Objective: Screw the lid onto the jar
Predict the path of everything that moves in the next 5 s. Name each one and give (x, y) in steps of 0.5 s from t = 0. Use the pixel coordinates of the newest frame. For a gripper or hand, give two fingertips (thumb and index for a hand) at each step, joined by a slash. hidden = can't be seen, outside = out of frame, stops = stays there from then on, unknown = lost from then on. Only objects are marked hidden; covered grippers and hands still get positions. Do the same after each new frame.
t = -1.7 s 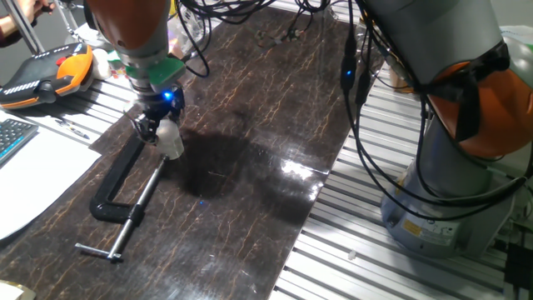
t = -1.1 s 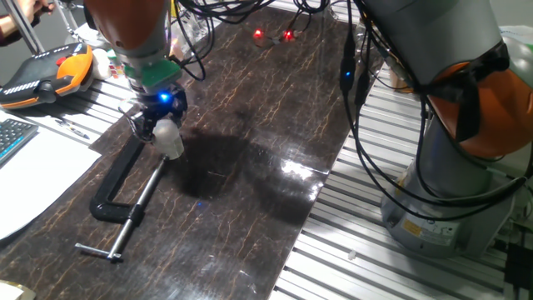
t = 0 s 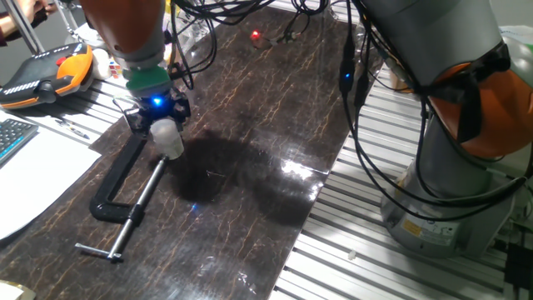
gripper: (151, 137)/(178, 129) (151, 136)/(178, 131) (151, 134)/(178, 133) (151, 133)/(177, 135) (152, 131)/(177, 137) (153, 130)/(176, 138) (155, 128)/(174, 139) (157, 128)/(173, 141) (158, 128)/(172, 142) (157, 124)/(174, 143) (155, 123)/(175, 141)

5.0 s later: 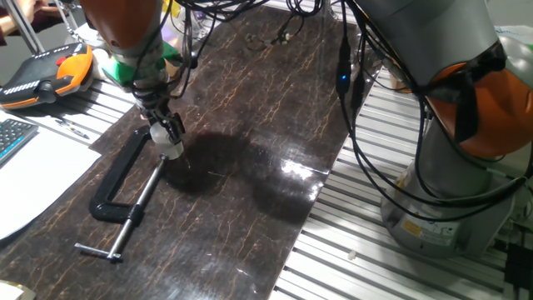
gripper: (155, 123)/(175, 141) (153, 126)/(177, 141) (151, 127)/(178, 139) (148, 129)/(179, 136) (147, 130)/(180, 133) (146, 133)/(180, 131) (146, 135)/(180, 129) (146, 137)/(180, 127) (149, 138)/(179, 126) stops

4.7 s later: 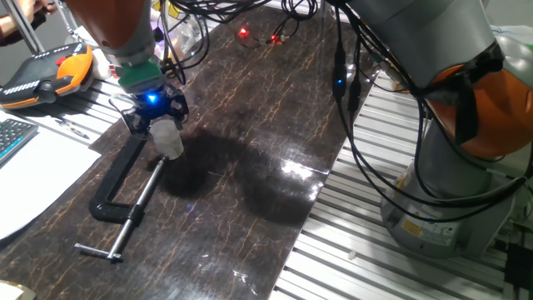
human hand: (49, 11)/(55, 6) (49, 12)/(55, 7) (50, 13)/(56, 7) (51, 13)/(57, 8) (52, 14)/(57, 10) (52, 15)/(57, 11) (51, 14)/(57, 10) (49, 12)/(53, 6) (34, 11)/(41, 4) (16, 38)/(23, 31) outside
gripper: (151, 138)/(178, 128) (150, 137)/(178, 129) (150, 135)/(178, 130) (151, 134)/(178, 132) (151, 132)/(178, 134) (152, 131)/(177, 136) (151, 129)/(178, 137) (148, 126)/(179, 134) (147, 115)/(179, 122) (153, 107)/(176, 108) (155, 102)/(175, 100)

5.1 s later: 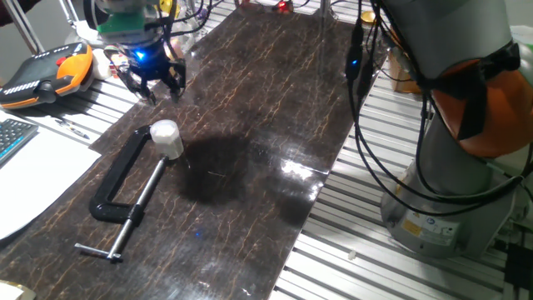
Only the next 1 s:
gripper: (155, 102)/(175, 100) (173, 97)/(176, 96) (179, 95)/(179, 95)

